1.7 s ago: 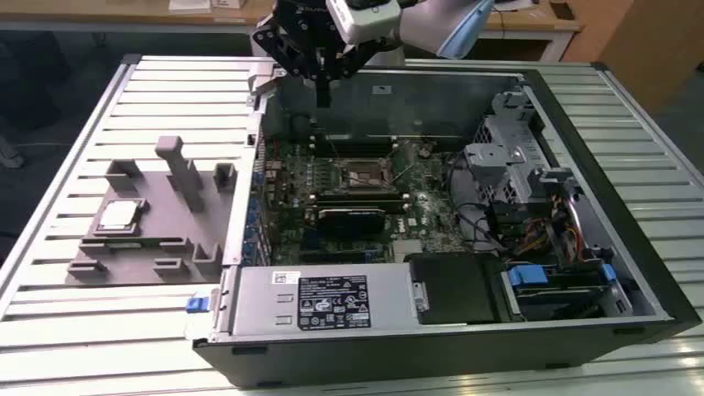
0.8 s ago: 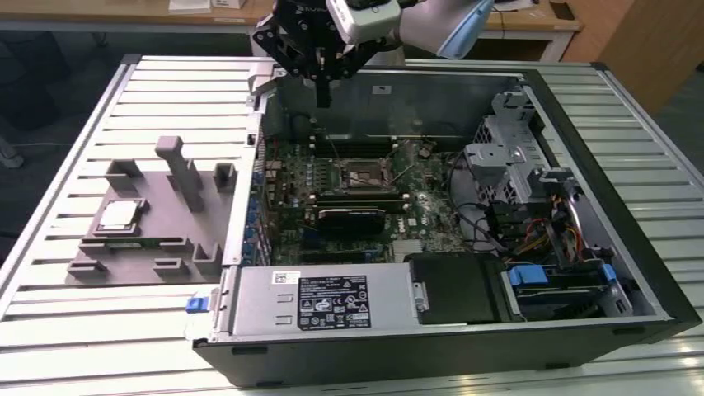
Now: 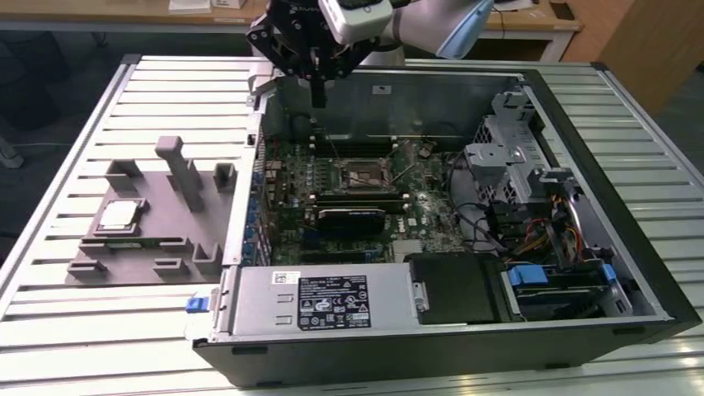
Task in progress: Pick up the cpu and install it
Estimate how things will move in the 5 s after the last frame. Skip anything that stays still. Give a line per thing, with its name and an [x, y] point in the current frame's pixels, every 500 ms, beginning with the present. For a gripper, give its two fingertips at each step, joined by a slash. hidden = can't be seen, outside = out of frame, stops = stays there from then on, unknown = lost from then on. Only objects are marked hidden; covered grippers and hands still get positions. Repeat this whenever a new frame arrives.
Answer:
gripper: [320, 103]/[320, 103] [316, 103]/[315, 103] [312, 103]/[312, 103] [308, 103]/[307, 103] [303, 103]/[302, 103] [297, 103]/[296, 103] [289, 103]/[289, 103] [282, 103]/[281, 103] [275, 103]/[274, 103] [268, 103]/[268, 103] [261, 103]/[260, 103]

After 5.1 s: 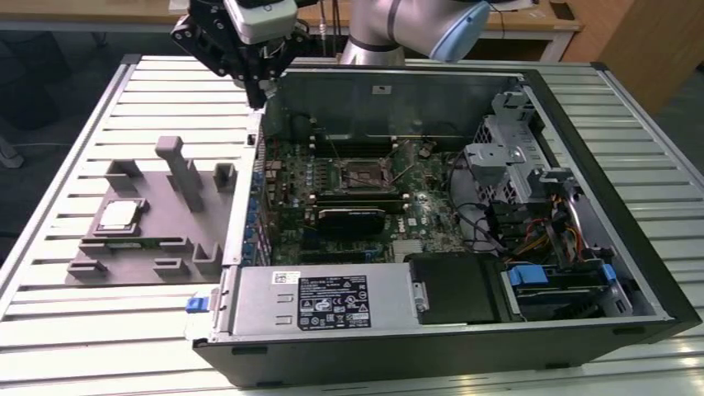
gripper: [259, 103]/[259, 103] [252, 103]/[251, 103] [243, 104]/[243, 104] [232, 104]/[231, 104] [220, 104]/[219, 104] [209, 104]/[209, 104] [200, 104]/[200, 104] [192, 104]/[192, 104] [184, 104]/[184, 104] [176, 104]/[176, 104] [169, 104]/[169, 104]

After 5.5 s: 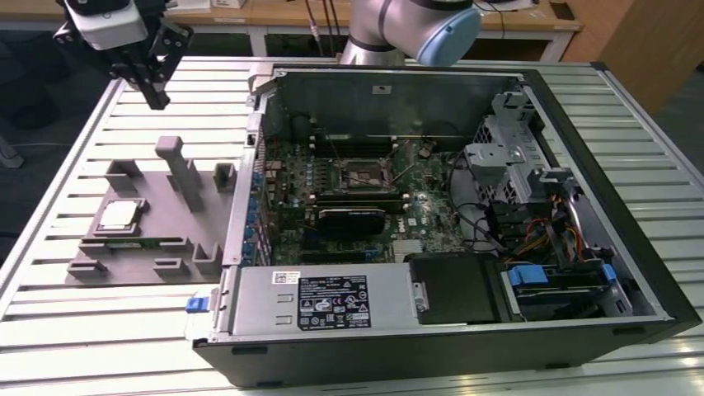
gripper: [162, 105]/[161, 105] [156, 106]/[155, 106] [150, 108]/[150, 108] [146, 110]/[146, 110] [143, 112]/[142, 112] [139, 114]/[139, 114] [135, 115]/[135, 115] [131, 117]/[131, 117] [128, 118]/[127, 118] [124, 120]/[124, 120] [121, 122]/[120, 122]

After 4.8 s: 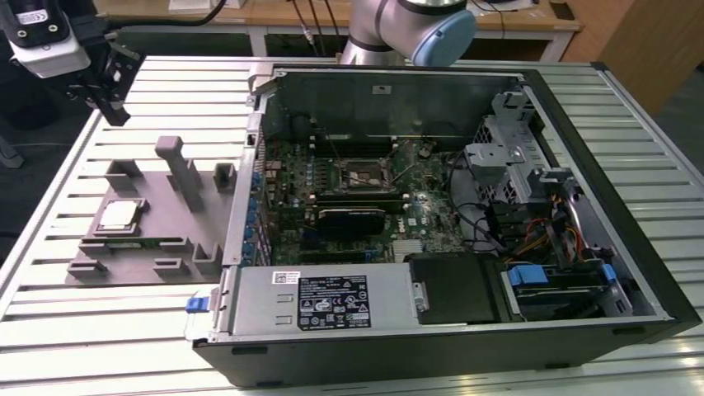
gripper: [122, 121]/[122, 121] [119, 123]/[118, 123] [117, 125]/[116, 125] [116, 128]/[115, 128] [115, 131]/[115, 131] [115, 133]/[115, 133] [115, 135]/[115, 135] [115, 137]/[114, 137] [114, 139]/[114, 139] stops

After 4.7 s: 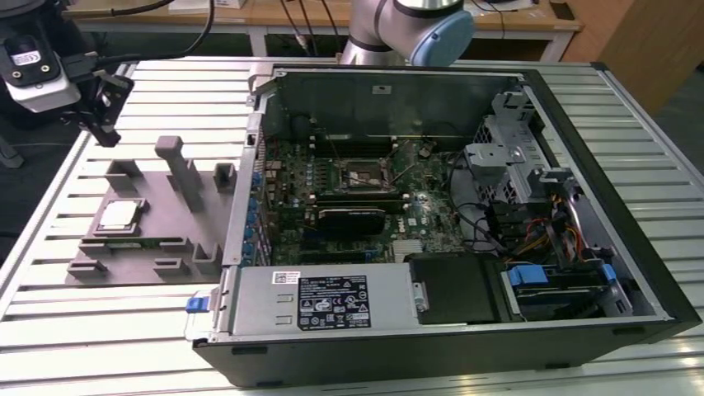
gripper: [114, 142]/[113, 142] [114, 145]/[113, 145] [114, 148]/[113, 148] [113, 151]/[113, 151] [113, 154]/[112, 154] stops

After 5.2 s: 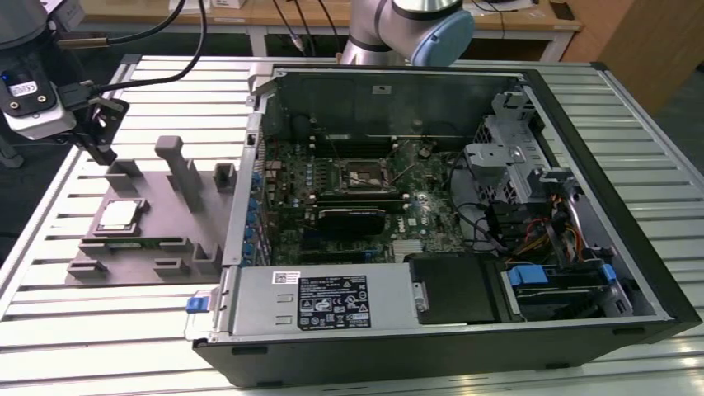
gripper: [110, 160]/[110, 160] [110, 161]/[109, 161] [109, 162]/[109, 162] [109, 163]/[108, 163] [109, 166]/[109, 165] [110, 167]/[109, 167] [110, 169]/[110, 169] [111, 171]/[110, 171] stops

